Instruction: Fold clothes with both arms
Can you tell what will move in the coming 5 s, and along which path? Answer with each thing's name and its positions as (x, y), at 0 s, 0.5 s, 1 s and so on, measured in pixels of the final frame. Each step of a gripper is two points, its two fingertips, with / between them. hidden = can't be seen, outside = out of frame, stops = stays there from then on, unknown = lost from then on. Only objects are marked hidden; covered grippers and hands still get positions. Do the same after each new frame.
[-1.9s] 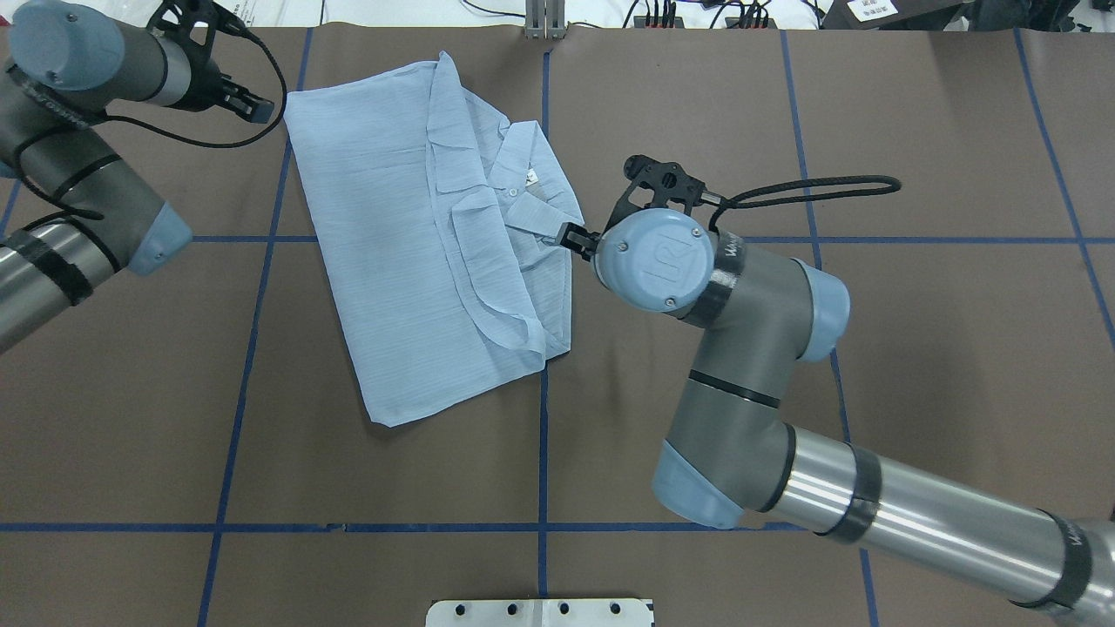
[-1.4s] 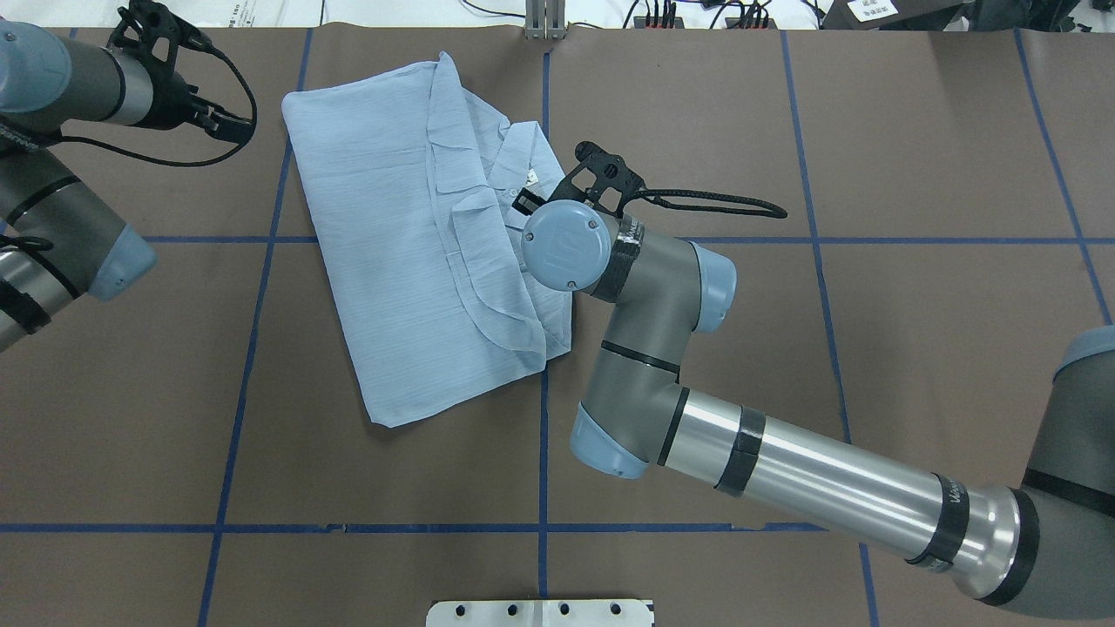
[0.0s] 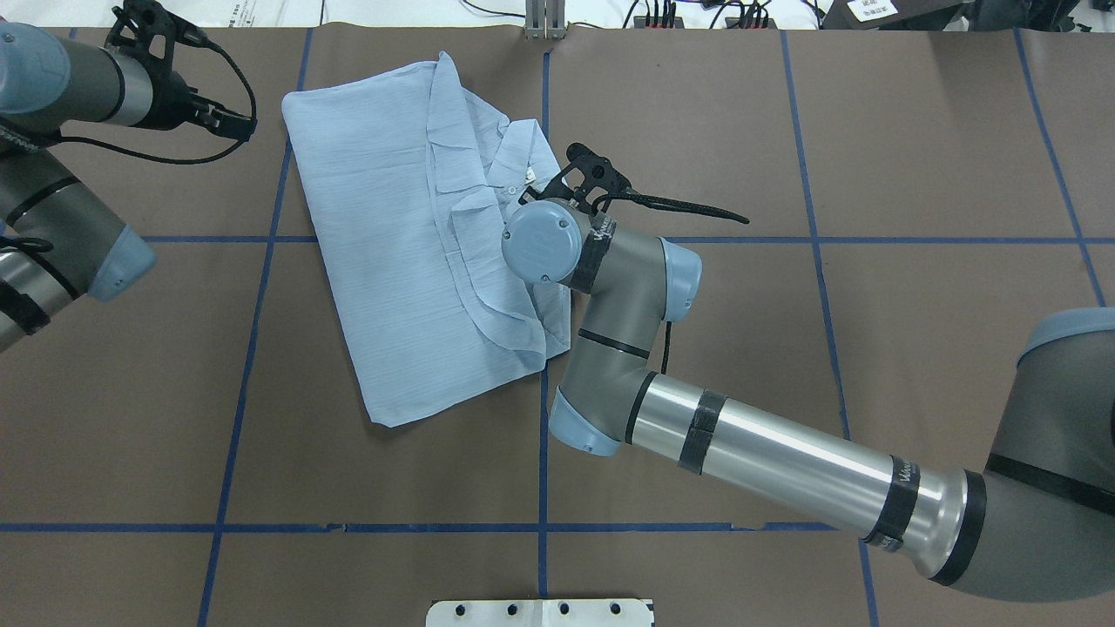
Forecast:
light blue shirt: (432, 240) (448, 246) (515, 267) (524, 268) (533, 269) stops
robot's right gripper: (561, 214)/(571, 221) (583, 223)/(585, 224) (663, 257)/(665, 259) (664, 251)/(690, 265) (586, 272)/(652, 285) (555, 336)/(619, 324) (552, 380)/(601, 359) (565, 379)/(582, 372) (576, 375)/(576, 375) (566, 376)/(576, 372) (553, 384)/(585, 371)

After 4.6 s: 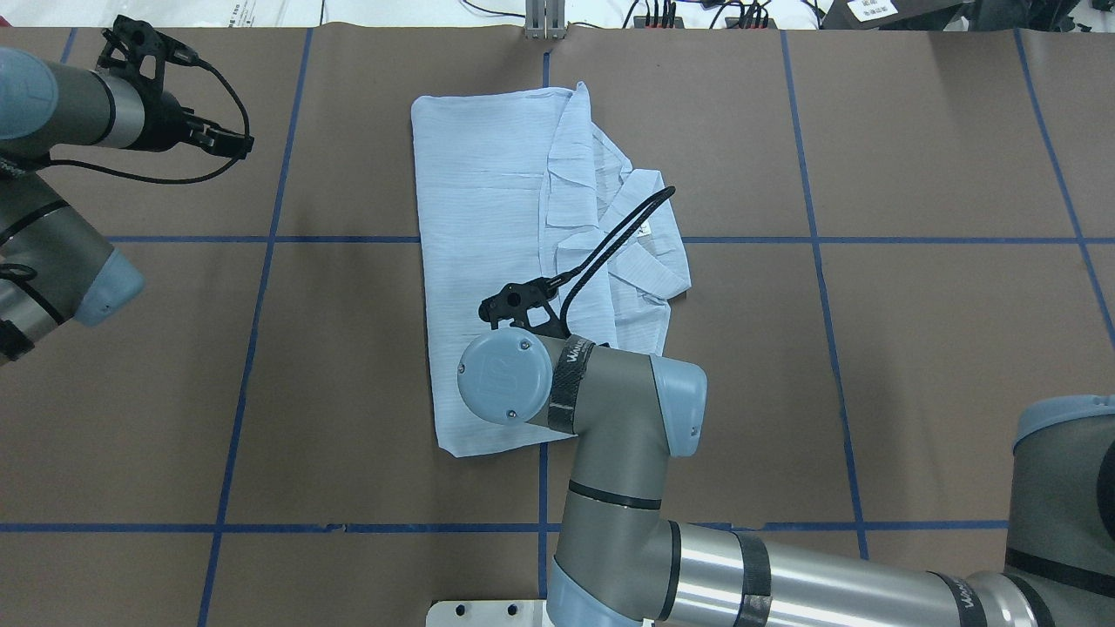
robot's right gripper: (559, 378)/(579, 371) (556, 384)/(585, 373) (573, 379)/(577, 377) (609, 352)/(609, 352) (638, 349)/(638, 349) (550, 373)/(593, 362) (542, 387)/(589, 369) (566, 373)/(583, 365) (583, 358)/(583, 358) (664, 347)/(664, 347) (685, 380)/(701, 379)

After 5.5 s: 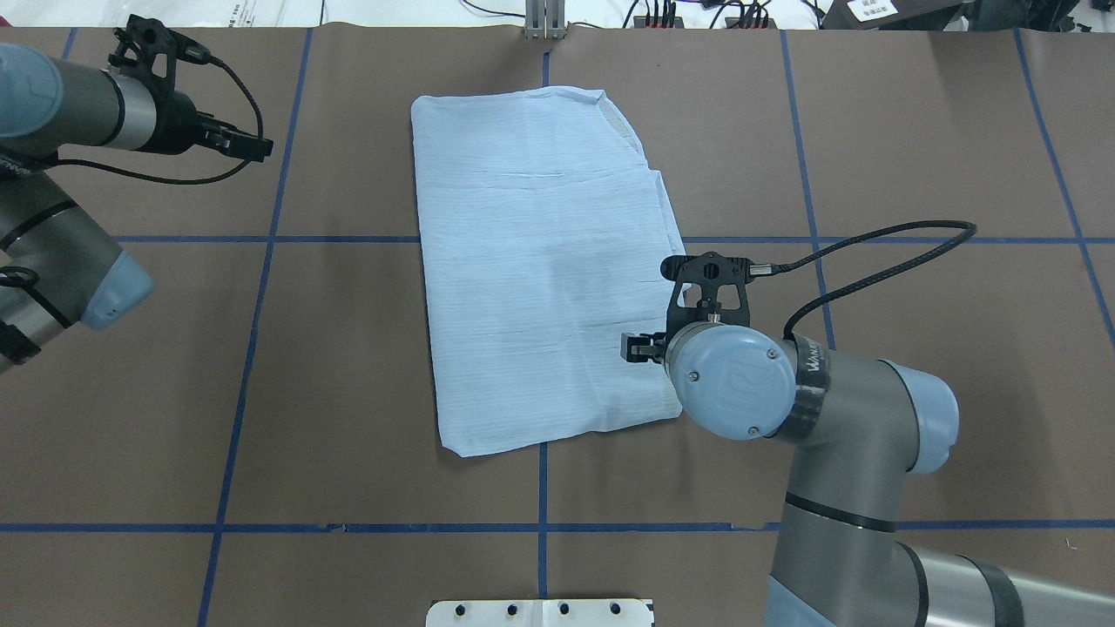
robot's left gripper: (212, 124)/(266, 150) (301, 184)/(358, 198) (381, 302)/(443, 305) (418, 389)/(476, 386) (432, 410)/(477, 408) (436, 425)/(481, 422) (449, 441)/(478, 439) (462, 440)/(463, 440) (462, 435)/(463, 435) stops
robot's right gripper: (652, 348)/(718, 351) (651, 333)/(719, 339) (661, 336)/(729, 344) (661, 337)/(729, 345) (661, 338)/(729, 346) (662, 339)/(729, 346) (662, 340)/(729, 348) (652, 352)/(717, 367) (638, 397)/(688, 429) (625, 400)/(670, 438) (617, 390)/(660, 428)

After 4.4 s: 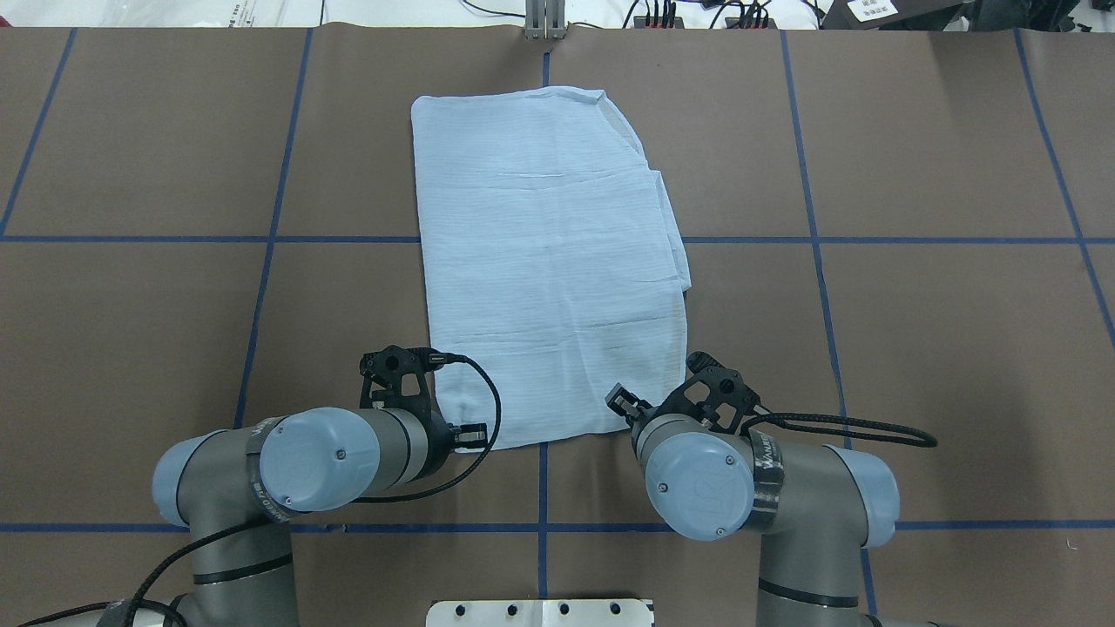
light blue shirt: (544, 272) (544, 272) (544, 272) (544, 272) (543, 272) (541, 274) (540, 295) (536, 327) (531, 311) (531, 304) (532, 296)
robot's left gripper: (462, 435)/(463, 435) (466, 434)/(467, 434) (467, 432)/(468, 432) (467, 432)/(467, 432) (464, 433)/(465, 433) (465, 432)/(466, 432) (454, 443)/(455, 443) (421, 452)/(422, 452) (418, 345)/(419, 345) (437, 263)/(438, 263) (444, 229)/(445, 229)
robot's right gripper: (628, 403)/(674, 440) (618, 392)/(662, 429) (616, 387)/(656, 424) (611, 378)/(649, 415) (623, 384)/(631, 392) (613, 375)/(615, 376) (622, 384)/(623, 385) (632, 410)/(633, 412) (599, 336)/(601, 337) (576, 267)/(578, 268) (566, 242)/(568, 243)

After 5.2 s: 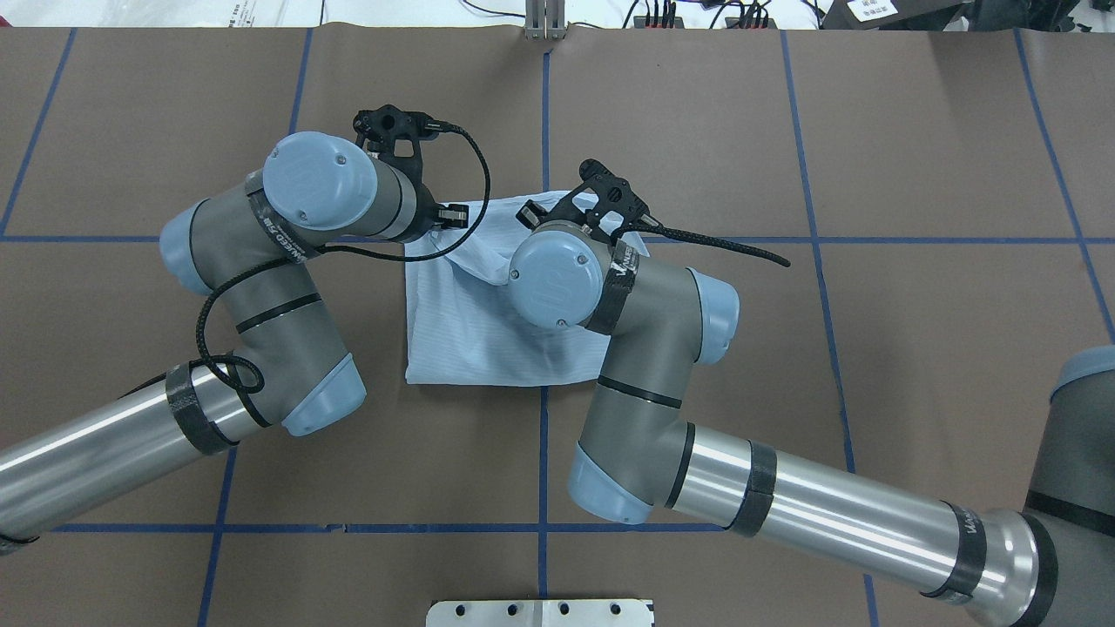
robot's left gripper: (441, 224)/(442, 224) (429, 215)/(430, 215) (424, 216)/(425, 216) (412, 213)/(432, 216) (392, 210)/(452, 220) (384, 220)/(444, 231) (377, 246)/(436, 259) (347, 250)/(405, 270) (326, 234)/(385, 255) (184, 200)/(241, 234) outside/(18, 235)
robot's right gripper: (564, 234)/(565, 235) (573, 219)/(574, 220) (580, 212)/(582, 214) (566, 194)/(586, 208) (554, 186)/(611, 216) (593, 210)/(655, 232) (604, 216)/(665, 237) (607, 218)/(669, 239) (636, 208)/(700, 223) (793, 189)/(859, 187) (1039, 205)/(1105, 186)

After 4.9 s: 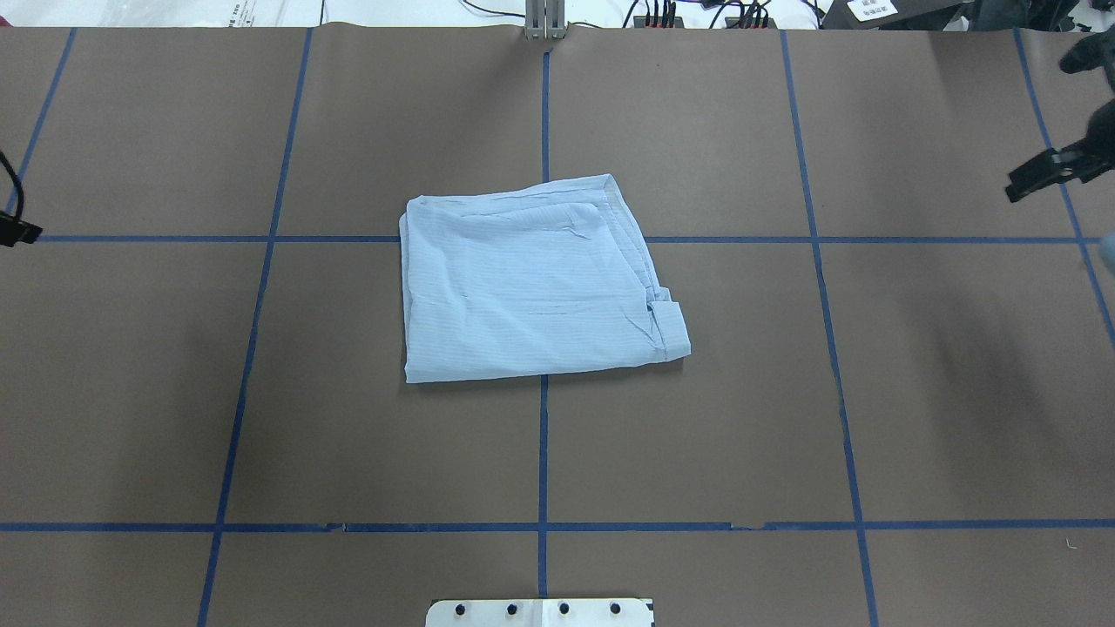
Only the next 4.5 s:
robot's left gripper: outside/(51, 234) outside outside outside outside outside outside stops
robot's right gripper: (999, 196)/(1065, 179) outside outside stops

